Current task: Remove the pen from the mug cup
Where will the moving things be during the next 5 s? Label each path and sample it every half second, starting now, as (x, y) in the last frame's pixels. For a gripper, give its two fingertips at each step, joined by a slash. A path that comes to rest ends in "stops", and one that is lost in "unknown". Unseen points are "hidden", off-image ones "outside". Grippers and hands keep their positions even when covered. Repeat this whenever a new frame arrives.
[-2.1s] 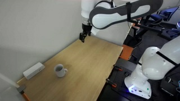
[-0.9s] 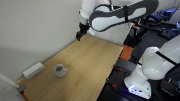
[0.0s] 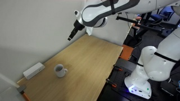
gripper: (72, 34)/(69, 39) (66, 36)/(66, 41) (66, 40)/(69, 45) (66, 40)/(69, 45) (62, 46)/(67, 50) (59, 47)/(65, 51) (56, 48)/(62, 53) (58, 52)/(64, 56) (58, 55)/(65, 59) (58, 57)/(66, 61) (56, 62)/(64, 64)

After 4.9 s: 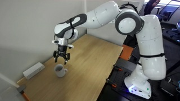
gripper: (56, 62)/(65, 64) (55, 62)/(64, 64) (55, 64)/(63, 65) (55, 66)/(62, 67) (55, 66)/(61, 67) (56, 67)/(60, 68) (56, 68)/(59, 68) (55, 68)/(60, 69) (56, 69)/(59, 69) (56, 70)/(60, 70) (57, 71)/(61, 71)

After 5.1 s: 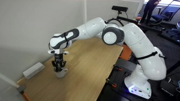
gripper: (57, 71)/(61, 71) (58, 71)/(60, 71) (58, 71)/(59, 71) (58, 71)/(58, 71) (56, 70)/(58, 70) (56, 70)/(59, 70) (55, 70)/(58, 71) (56, 71)/(58, 71) (56, 72)/(59, 72) (57, 72)/(58, 72) (56, 71)/(57, 71)

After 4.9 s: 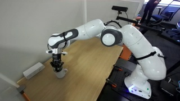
pen with orange cap: hidden hidden (55, 67) (52, 64) (52, 61) (56, 56) (61, 51) (69, 46) (76, 46) (80, 50) (81, 56)
gripper: (56, 72)/(57, 72) (54, 70)/(56, 70) (51, 67)/(52, 67) (48, 63)/(49, 64) (49, 59)/(50, 60) (53, 55)/(54, 56) (58, 49)/(59, 50) (66, 44)/(66, 45) (73, 44)/(74, 45) (76, 47)/(76, 48) (78, 47)/(77, 51)

